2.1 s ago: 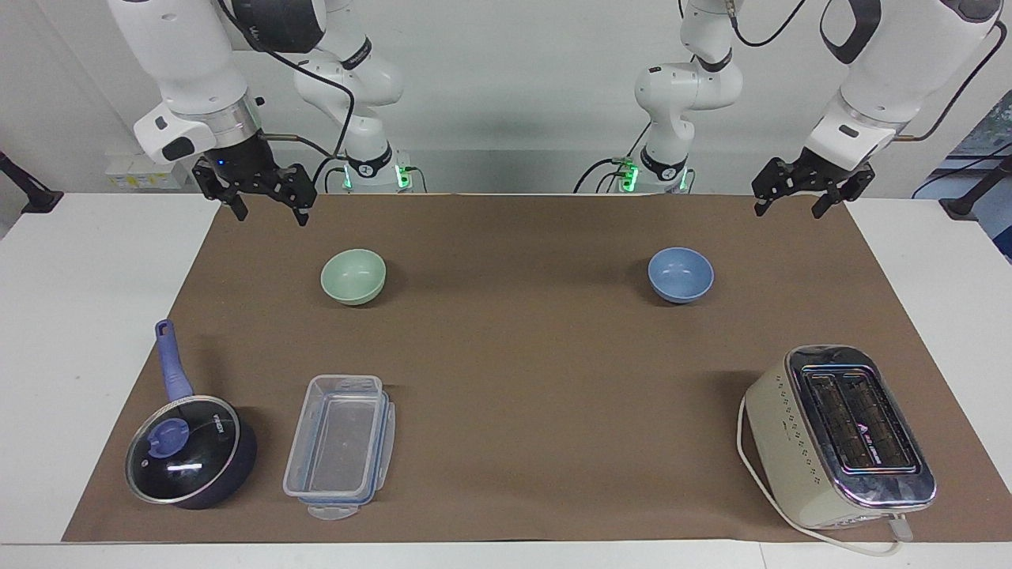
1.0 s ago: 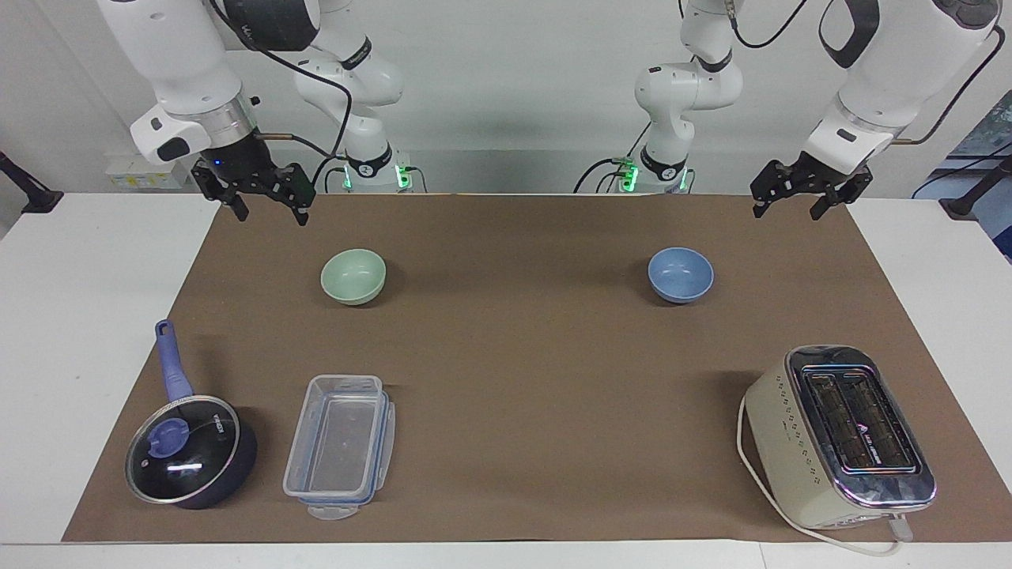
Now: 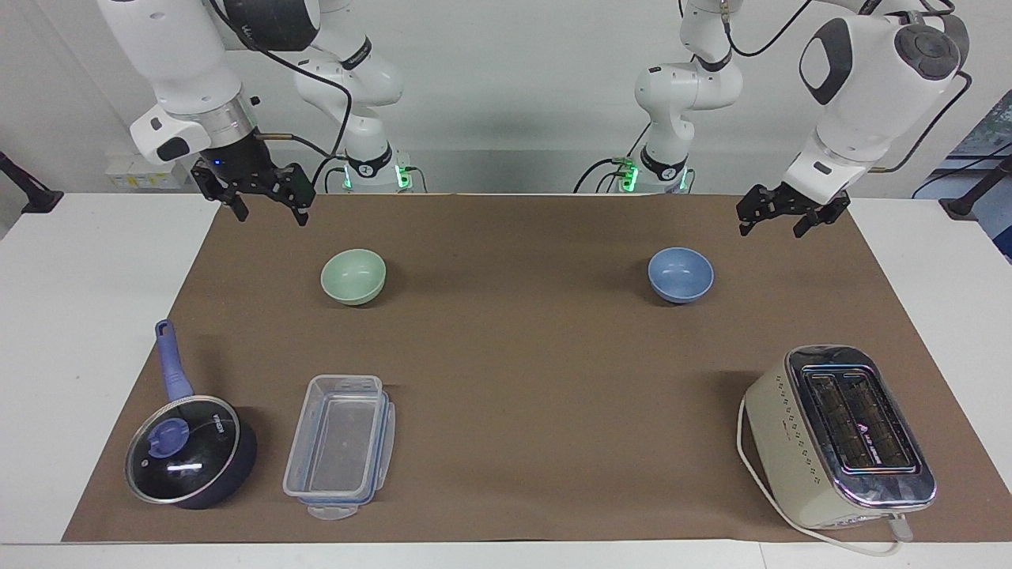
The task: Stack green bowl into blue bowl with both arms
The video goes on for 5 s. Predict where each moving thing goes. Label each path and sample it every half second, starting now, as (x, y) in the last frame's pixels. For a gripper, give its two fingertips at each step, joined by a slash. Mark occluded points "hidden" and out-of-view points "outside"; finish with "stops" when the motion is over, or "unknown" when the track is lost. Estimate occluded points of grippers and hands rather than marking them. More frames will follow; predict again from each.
blue bowl: (680, 275) (680, 275) (680, 275) (680, 275) (679, 277) (681, 277) (664, 268) (617, 263) (582, 267) (560, 272) (563, 275)
robot's left gripper: (748, 231)/(798, 231) (733, 245)/(781, 249) (715, 267)/(759, 271) (695, 282)/(735, 286) (701, 293)/(711, 294) (714, 285)/(717, 286) (704, 277)/(707, 277) (642, 277)/(644, 278) (584, 286)/(587, 286) (584, 290)/(609, 294) (645, 301)/(687, 302)

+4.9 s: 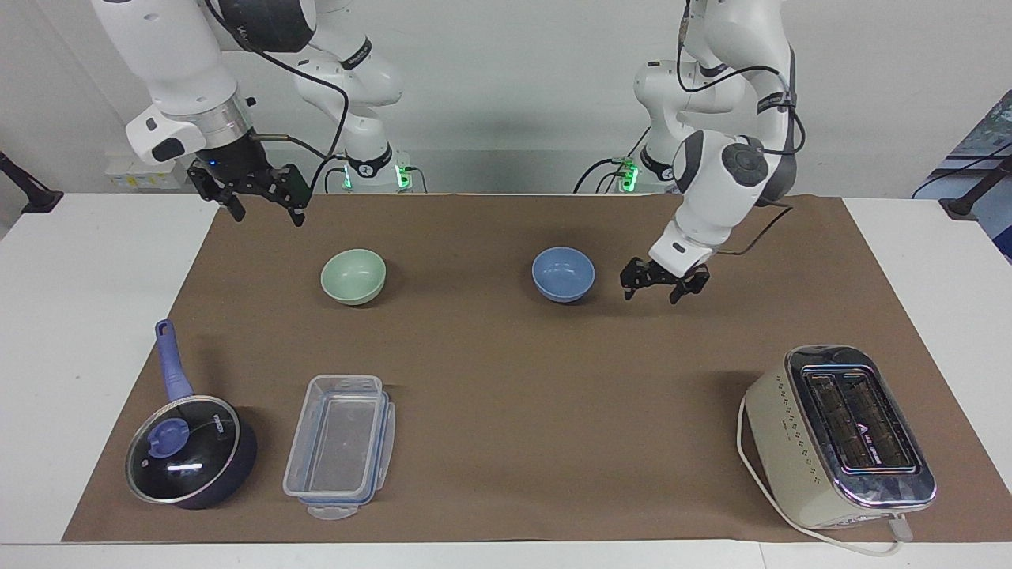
green bowl: (353, 277) (353, 277) (353, 277) (353, 277) (352, 277) (348, 280) (375, 275) (425, 264) (451, 259) (533, 246) (569, 261)
robot's left gripper: (635, 300)/(677, 302) (726, 278)/(774, 279) (756, 239)/(811, 239) stops
robot's right gripper: (243, 216)/(298, 221) (253, 230)/(305, 235) (268, 260)/(313, 264) (291, 283)/(331, 286) (300, 288)/(332, 289) (319, 290)/(325, 290) (345, 279)/(347, 279) (416, 263)/(418, 263) (481, 248)/(483, 247) (529, 256)/(531, 256) (536, 265)/(538, 265)

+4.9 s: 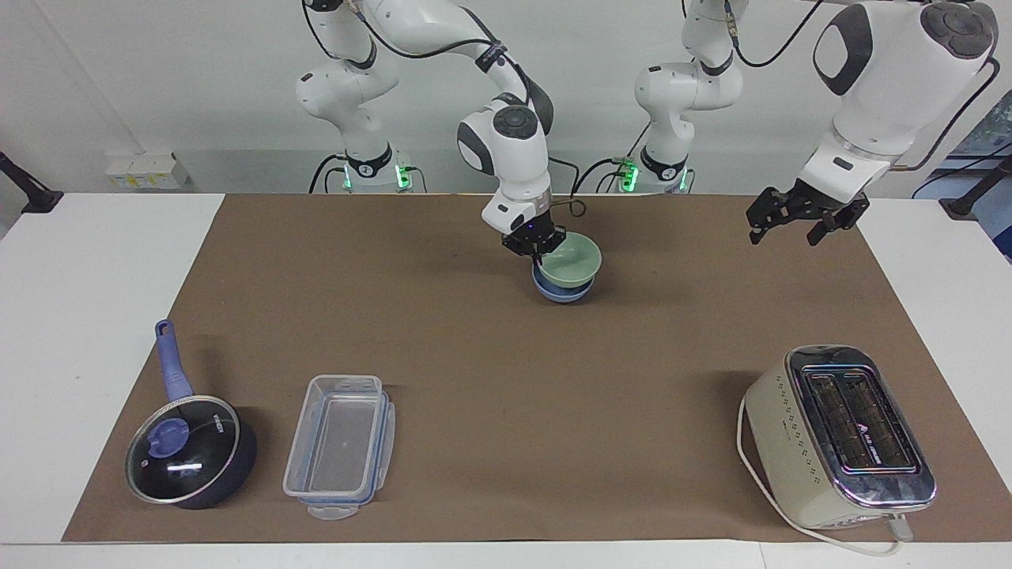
robot's right gripper: (537, 264)/(539, 264) (532, 269)/(534, 268) (531, 272)/(540, 271) (502, 266)/(536, 264) (389, 244)/(435, 246) (268, 238)/(322, 243) (248, 222)/(305, 230) (249, 207)/(306, 215) (253, 207)/(309, 215) stops

